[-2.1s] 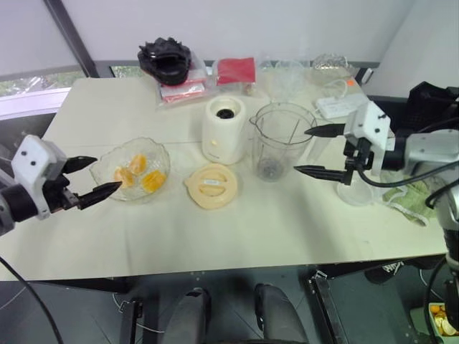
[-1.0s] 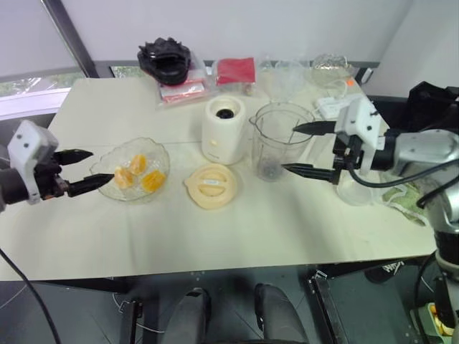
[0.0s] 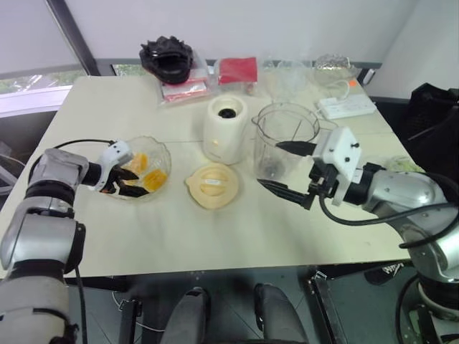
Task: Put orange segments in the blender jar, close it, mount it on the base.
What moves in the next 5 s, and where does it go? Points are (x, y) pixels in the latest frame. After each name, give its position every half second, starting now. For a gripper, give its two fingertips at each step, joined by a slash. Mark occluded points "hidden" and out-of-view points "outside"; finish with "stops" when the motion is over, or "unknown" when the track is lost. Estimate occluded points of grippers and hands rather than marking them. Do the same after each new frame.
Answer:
large peeled orange segment: (153, 181) (154, 180) (157, 179) (156, 178) (154, 177) (149, 174) (133, 161) (145, 120) (189, 53) (287, 89) (280, 155)
left gripper: (139, 178)/(149, 192) (148, 174)/(156, 189) (152, 172)/(162, 188) (153, 173)/(162, 186) (154, 175)/(160, 182) (152, 174)/(156, 178) (140, 161)/(143, 163) (155, 122)/(159, 122) (198, 57)/(203, 57) (291, 98)/(295, 100) (294, 106)/(304, 130)
right gripper: (257, 179)/(275, 145) (259, 179)/(277, 143) (261, 175)/(279, 138) (262, 170)/(281, 133) (262, 164)/(282, 128) (261, 161)/(281, 125) (260, 159)/(279, 123) (257, 158)/(276, 121) (261, 160)/(285, 127) (284, 167)/(320, 139) (310, 174)/(352, 150)

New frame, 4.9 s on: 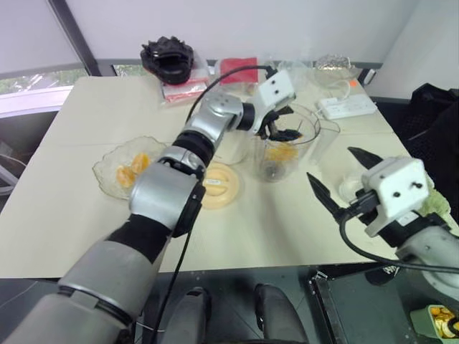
large peeled orange segment: (281, 152) (277, 168) stops
clear plastic measuring cup: (369, 181) (369, 181) (369, 181) (369, 181) (369, 181) (369, 181) (369, 181) (369, 181) (370, 181) (375, 181) (380, 163)
left gripper: (294, 111)/(302, 135) (296, 85)/(312, 112) (236, 140)/(246, 166) (236, 156)/(249, 181) (237, 165)/(249, 192) (236, 168)/(248, 196) (236, 170)/(247, 198) (233, 170)/(245, 198) (232, 170)/(242, 197) (231, 168)/(242, 196) (228, 162)/(240, 188)
right gripper: (307, 172)/(348, 148) (323, 180)/(367, 161) (399, 199)/(445, 199) (397, 199)/(440, 199) (393, 194)/(433, 195) (390, 190)/(426, 192) (390, 187)/(419, 188) (394, 185)/(410, 185) (397, 183)/(404, 183) (399, 181)/(404, 181) (406, 155)/(412, 154)

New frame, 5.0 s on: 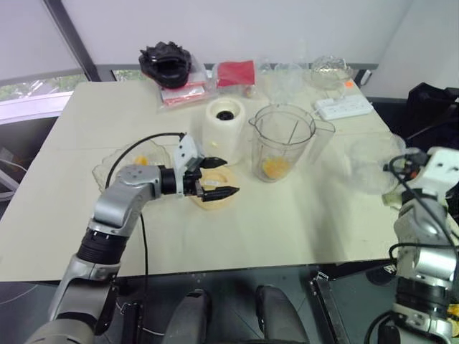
clear plastic measuring cup: (380, 163) (400, 74) (359, 82) (345, 85) (344, 85) (358, 83) (400, 129) (381, 171) (375, 172) stops
left gripper: (228, 162)/(240, 188) (229, 156)/(242, 183) (222, 147)/(239, 172) (221, 145)/(238, 169) (222, 145)/(239, 169) (222, 146)/(240, 170) (223, 146)/(240, 171) (221, 145)/(237, 170) (222, 145)/(238, 170) (222, 145)/(239, 170) (221, 149)/(237, 175)
right gripper: (406, 155)/(412, 154) (445, 40)/(453, 39) (392, 39)/(399, 37) (373, 39)/(379, 36) (366, 39)/(373, 36) (403, 54)/(410, 53) (433, 127)/(440, 128) (408, 174)/(415, 175) (395, 180)/(405, 181) (389, 182)/(404, 185) (392, 198)/(426, 206)

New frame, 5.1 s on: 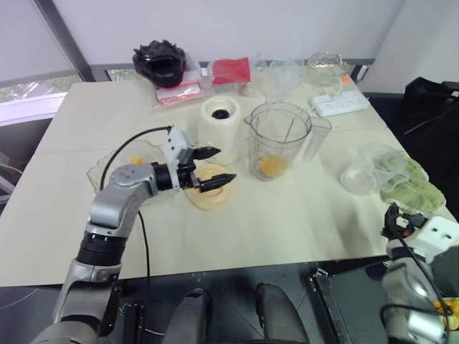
large peeled orange segment: (277, 168) (277, 168) (277, 168) (277, 168) (277, 168) (277, 168) (277, 168) (277, 168) (276, 167) (270, 171) (246, 189)
pale orange blender lid: (212, 186) (212, 186) (212, 186) (212, 186) (213, 186) (214, 185) (214, 173) (214, 162) (204, 143) (196, 118) (217, 101)
clear blender jar: (284, 141) (284, 141) (284, 141) (284, 141) (284, 141) (284, 141) (284, 141) (284, 141) (283, 141) (275, 144) (246, 161)
left gripper: (221, 150)/(237, 176) (210, 155)/(214, 181) (213, 166)/(213, 191) (214, 171)/(215, 191) (215, 178)/(215, 187) (216, 176)/(215, 184) (214, 165)/(214, 174) (212, 153)/(213, 164) (201, 135)/(203, 146) (192, 109)/(196, 122) (211, 91)/(215, 106)
right gripper: (394, 202)/(432, 211) (344, 194)/(370, 182) (311, 185)/(336, 170) (305, 180)/(330, 164) (304, 176)/(330, 159) (306, 172)/(331, 156) (308, 161)/(332, 150) (309, 151)/(333, 145) (312, 144)/(328, 140) (309, 143)/(317, 142) (283, 158)/(290, 157)

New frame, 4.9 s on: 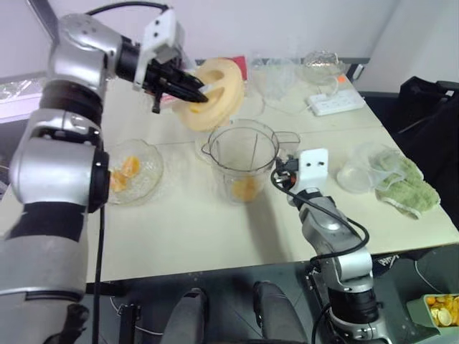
large peeled orange segment: (246, 188) (244, 192) (243, 192) (240, 191) (240, 194) (239, 192) (240, 191) (240, 190) (252, 189) (265, 188) (276, 110)
pale orange blender lid: (210, 95) (242, 126) (241, 140) (232, 148) (235, 153) (233, 148) (234, 148) (235, 147) (247, 147) (262, 147) (280, 38)
clear blender jar: (247, 160) (242, 163) (244, 165) (237, 163) (239, 167) (238, 165) (239, 164) (240, 163) (251, 162) (266, 162) (281, 72)
left gripper: (204, 85)/(209, 100) (240, 115)/(241, 129) (240, 129)/(239, 143) (232, 137)/(229, 150) (237, 142)/(234, 155) (234, 138)/(233, 150) (234, 137)/(233, 148) (234, 135)/(233, 146) (219, 117)/(229, 135) (205, 99)/(223, 119) (199, 169)/(217, 189)
right gripper: (285, 158)/(291, 156) (275, 161)/(283, 160) (276, 163)/(286, 162) (270, 161)/(280, 159) (271, 165)/(283, 163) (270, 162)/(282, 161) (271, 161)/(283, 159) (273, 159)/(284, 158) (284, 159)/(297, 158) (299, 160)/(311, 158) (333, 62)/(344, 60)

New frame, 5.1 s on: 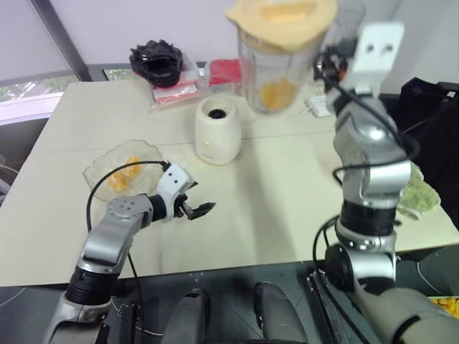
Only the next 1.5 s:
large peeled orange segment: (278, 94) (227, 93) (219, 94) (217, 104)
pale orange blender lid: (284, 16) (214, 13) (208, 15) (204, 34)
clear blender jar: (284, 54) (221, 59) (214, 59) (211, 70)
left gripper: (198, 183)/(216, 204) (188, 189)/(212, 206) stops
right gripper: (340, 43)/(350, 41) (261, 34)/(270, 33) (253, 36)/(263, 34) (245, 46)/(255, 44)

